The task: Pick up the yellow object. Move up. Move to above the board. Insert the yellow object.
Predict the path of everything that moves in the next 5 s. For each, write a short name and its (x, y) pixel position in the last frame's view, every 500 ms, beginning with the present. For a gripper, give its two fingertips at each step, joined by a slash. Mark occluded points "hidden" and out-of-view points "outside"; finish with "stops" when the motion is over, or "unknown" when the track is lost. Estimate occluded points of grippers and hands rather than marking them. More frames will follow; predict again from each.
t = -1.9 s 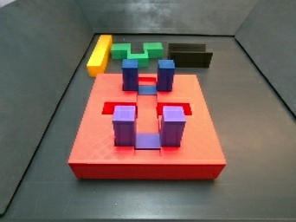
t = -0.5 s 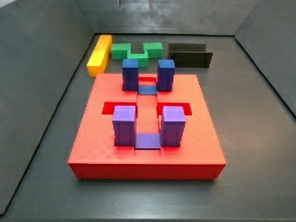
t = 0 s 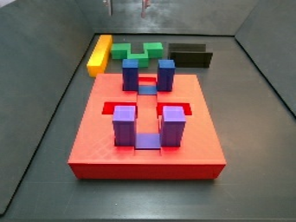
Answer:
gripper: (141, 16)/(111, 14) (125, 24)/(95, 22) (118, 27)/(89, 26) (117, 36)/(89, 35) (116, 48)/(88, 46) (112, 51)/(84, 49) (112, 52)/(85, 51) (112, 56)/(85, 55) (112, 56)/(85, 55) (105, 56)/(93, 55) (104, 56)/(92, 55)

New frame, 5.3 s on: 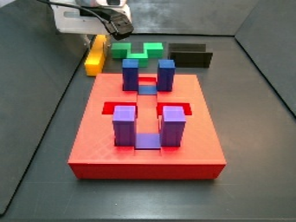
yellow bar: (97, 54) (99, 53) (94, 30) (88, 0) hidden hidden hidden hidden hidden (157, 58) (154, 64)
gripper: (104, 54)/(92, 54) (106, 54)/(94, 54) (104, 38)/(91, 37) outside outside outside outside outside outside (167, 37)/(142, 36) (161, 66)/(137, 65)

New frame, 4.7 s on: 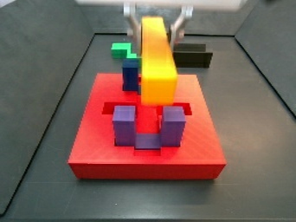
yellow bar: (157, 58) (153, 67) (150, 75) (151, 79) (152, 83) (153, 86) (153, 89) (152, 91) (152, 94) (152, 100) (150, 106)
gripper: (165, 56)/(141, 55) (159, 67)/(135, 66) (163, 71)/(139, 70) (163, 73)/(140, 72) (162, 77)/(140, 76) (164, 80)/(141, 79) (164, 78)/(142, 77) (161, 81)/(140, 81) (161, 89)/(139, 89) (162, 94)/(140, 93) (159, 102)/(138, 102)

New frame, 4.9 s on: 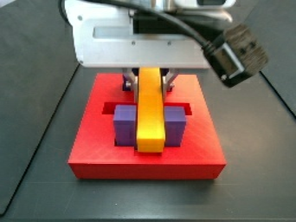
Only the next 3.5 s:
yellow bar: (150, 105) (150, 109) (150, 109) (149, 107) (149, 109) (149, 111) stops
gripper: (160, 99)/(139, 99) (159, 106)/(139, 106) (159, 102)/(139, 102) (159, 103)/(139, 103) (158, 103)/(138, 103) (158, 108)/(138, 108) (158, 105)/(138, 105) (157, 108)/(137, 107)

